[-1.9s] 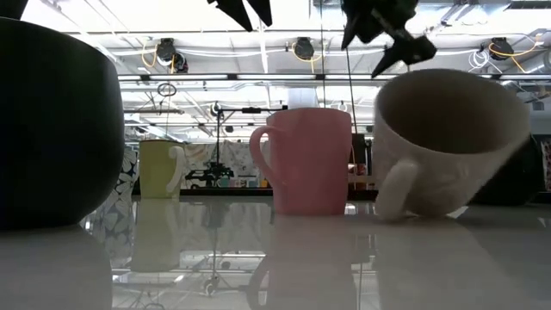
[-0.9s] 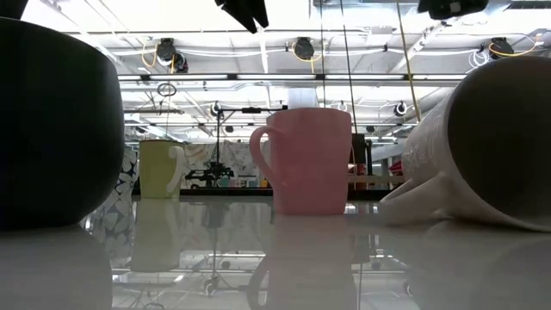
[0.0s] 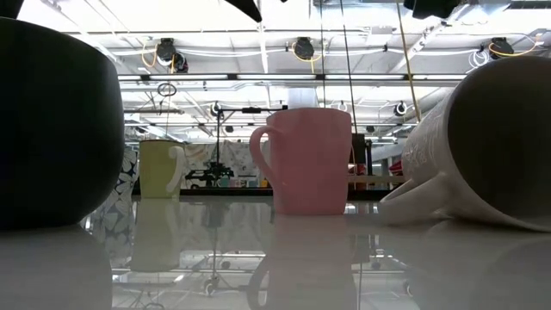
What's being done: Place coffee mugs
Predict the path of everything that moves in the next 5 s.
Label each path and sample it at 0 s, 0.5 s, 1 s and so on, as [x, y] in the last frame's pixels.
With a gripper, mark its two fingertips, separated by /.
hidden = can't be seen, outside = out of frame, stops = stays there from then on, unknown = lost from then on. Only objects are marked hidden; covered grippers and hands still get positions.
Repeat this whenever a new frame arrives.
white floral-patterned mug: [491, 144] [491, 144] [491, 144] [491, 144] [491, 144] [488, 145] [476, 151] [465, 157] [438, 160] [406, 161] [393, 161]
pink mug: [306, 161] [306, 161] [306, 161] [306, 161] [306, 161] [306, 161] [306, 161] [306, 161] [305, 161] [301, 161] [291, 162]
robot's left gripper: [261, 24]/[285, 5] [271, 25]/[299, 3] [271, 28]/[295, 11] [271, 30]/[296, 11] [271, 30]/[298, 10] [272, 31]/[298, 14] [273, 30]/[298, 10] [272, 21]/outside stops
robot's right gripper: outside/[414, 7] outside/[424, 4] outside/[430, 34] outside/[459, 41] outside/[442, 49] outside/[465, 1] outside/[477, 25] [510, 78]/[445, 87] [484, 105]/[439, 103] [437, 94]/[398, 89] [420, 99]/[388, 91]

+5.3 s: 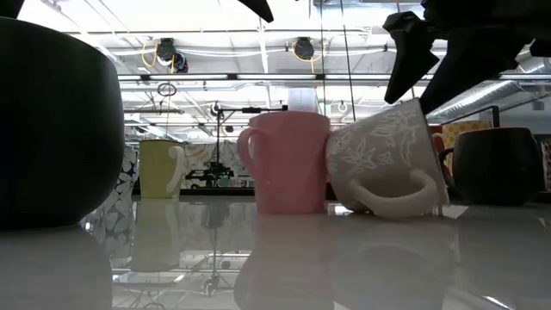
white floral-patterned mug: [388, 160] [392, 159] [395, 157] [397, 157] [396, 157] [392, 158] [373, 129] [344, 80] [312, 35] [317, 53] [342, 83]
pink mug: [287, 162] [281, 162] [276, 163] [274, 163] stops
robot's left gripper: [272, 22]/[297, 1] [272, 19]/outside [270, 14]/outside [261, 13]/outside [265, 22]/[286, 5] [265, 18]/outside [261, 11]/outside [253, 16]/[273, 2] [240, 4]/[255, 2] outside [225, 5]/[243, 0]
robot's right gripper: [413, 99]/[387, 92] [377, 66]/[360, 63] [387, 93]/[362, 87] [397, 50]/[371, 54] [452, 76]/[398, 78] [400, 104]/[371, 90] [362, 66]/[361, 65] [337, 31]/[337, 31] [326, 24]/[326, 24] [333, 48]/[333, 48] [359, 76]/[359, 76]

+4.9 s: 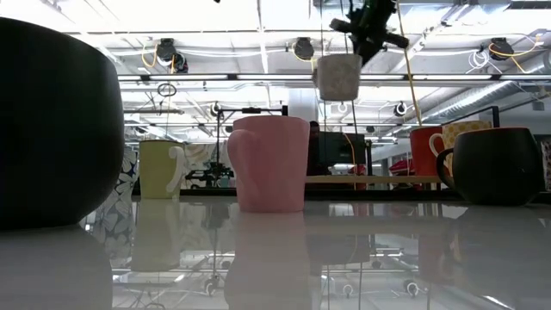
white floral-patterned mug: [338, 77] [356, 108] [367, 119] [378, 130] [388, 140] [399, 149] [397, 152] stops
robot's left gripper: [222, 2]/outside [230, 12]/[247, 8] [228, 13]/[247, 8] [225, 15]/[244, 10] [224, 21]/[241, 18] [225, 26]/[241, 22] [228, 26]/[243, 21] [229, 26]/[243, 20] [230, 31]/[244, 23] [206, 71]/[221, 62] [203, 87]/[213, 82]
robot's right gripper: [354, 71]/[354, 71] [373, 101]/[373, 101] [390, 115]/[391, 115] [396, 126]/[397, 126] [403, 127]/[403, 127] [413, 138]/[415, 138] [412, 138]/[413, 138] [405, 139]/[414, 136] [378, 108]/[398, 111] [346, 79]/[363, 89] [322, 49]/[334, 68]

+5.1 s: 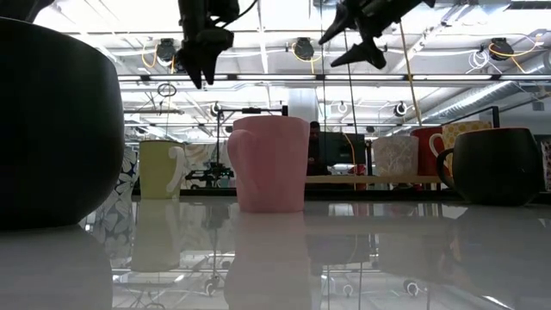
green mug with white handle: [161, 169] [161, 169] [161, 169] [161, 169] [161, 169] [161, 169] [161, 168] [160, 167] [206, 105] [239, 80] [257, 82]
robot's left gripper: [200, 89]/[211, 85] [188, 93]/[198, 92] [193, 91]/[204, 89] [169, 125]/[175, 122] [181, 130]/[185, 129] [163, 128]/[171, 124] [152, 148]/[155, 144] [159, 158]/[160, 157] [215, 94]/[215, 94] [243, 66]/[244, 65] [268, 78]/[269, 77]
robot's right gripper: [320, 44]/[331, 65] [324, 3]/[332, 31] outside/[337, 24] [330, 9]/[338, 30] [332, 20]/[344, 37] [334, 25]/[347, 41] [332, 20]/[345, 38] [331, 22]/[344, 39] [324, 2]/[336, 23] outside/[329, 1] outside

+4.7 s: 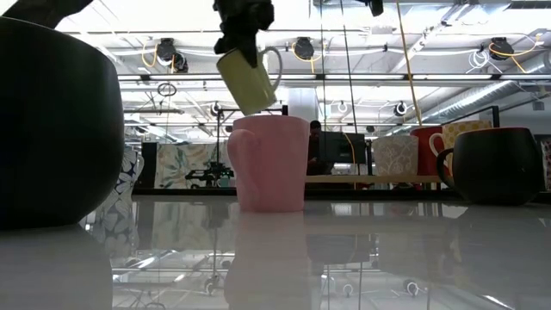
green mug with white handle: [249, 80] [263, 84] [279, 70] [296, 55] [300, 52] [304, 50] [306, 48] [313, 54] [327, 70] [336, 86] [348, 107]
robot's left gripper: [254, 69]/[254, 68] [267, 75]/[268, 75] [273, 69]/[273, 69] [298, 49]/[298, 49] [298, 49]/[298, 49] [304, 43]/[305, 42] [309, 36]/[309, 36] [306, 37]/[310, 34] [263, 15]/[276, 5] [236, 18]/[247, 8] [238, 24]/[246, 15]
robot's right gripper: outside outside outside/[339, 6] [330, 3]/[345, 21] [326, 1]/[335, 8] [319, 22]/[325, 24] [318, 25]/[322, 26] [324, 31]/[325, 32] [328, 58]/[329, 58] [360, 82]/[360, 82] [375, 99]/[375, 99]

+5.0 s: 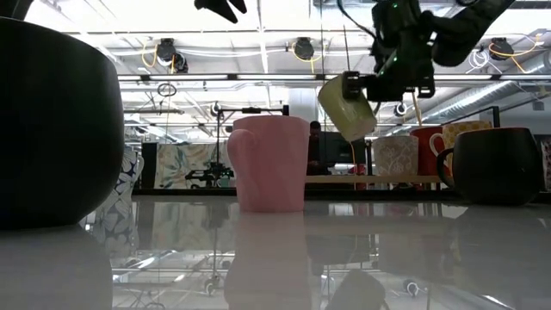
green mug with white handle: [348, 107] [343, 132] [343, 140] [348, 140] [343, 151] [342, 159] stops
robot's left gripper: [238, 24]/[246, 15] [236, 35]/[242, 27] [234, 48]/[239, 42] [234, 48]/[240, 42] [231, 50]/[237, 44] [229, 51]/[236, 44] [235, 49]/[243, 41] [242, 51]/[252, 44] [245, 53]/[255, 46] stops
robot's right gripper: [375, 99]/[375, 99] [368, 119]/[368, 119] [368, 129]/[369, 129] [374, 134]/[375, 134] [365, 131]/[374, 131] [357, 144]/[363, 144] [349, 112]/[352, 114] [368, 111]/[371, 113] [372, 126]/[377, 131] [356, 131]/[370, 151] [320, 60]/[332, 80]

